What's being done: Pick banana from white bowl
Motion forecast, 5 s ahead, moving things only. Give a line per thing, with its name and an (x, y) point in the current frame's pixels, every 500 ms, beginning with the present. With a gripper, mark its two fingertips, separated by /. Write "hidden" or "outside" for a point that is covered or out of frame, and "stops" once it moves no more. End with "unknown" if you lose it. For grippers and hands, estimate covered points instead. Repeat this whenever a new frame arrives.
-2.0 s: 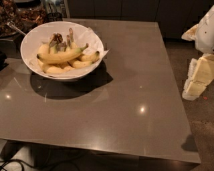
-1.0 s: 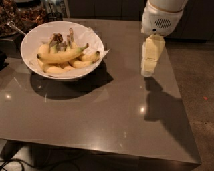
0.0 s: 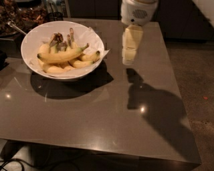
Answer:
robot gripper: (127, 63)/(125, 22) (117, 58)/(114, 18) (108, 56)/(105, 18) (99, 57)/(96, 20) (95, 58)/(92, 22) (87, 52)/(85, 18) (82, 49)/(80, 16) (77, 47)/(76, 15) (72, 45)/(71, 15) (71, 50)/(71, 21) (71, 54)/(70, 27)

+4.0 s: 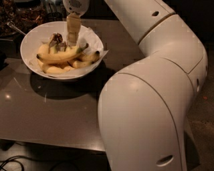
yellow banana: (62, 56) (62, 56) (62, 56) (62, 56) (62, 56) (62, 56) (62, 56) (62, 56) (59, 54) (58, 53) (58, 52)
robot gripper: (72, 45)/(71, 15) (71, 50)/(71, 21) (71, 54)/(70, 27) (71, 58)/(70, 33) (71, 60)/(70, 38) (72, 62)/(71, 43) (73, 60)/(71, 50) (73, 60)/(72, 51) (74, 56)/(71, 47) (75, 53)/(72, 44) (75, 51)/(73, 42)

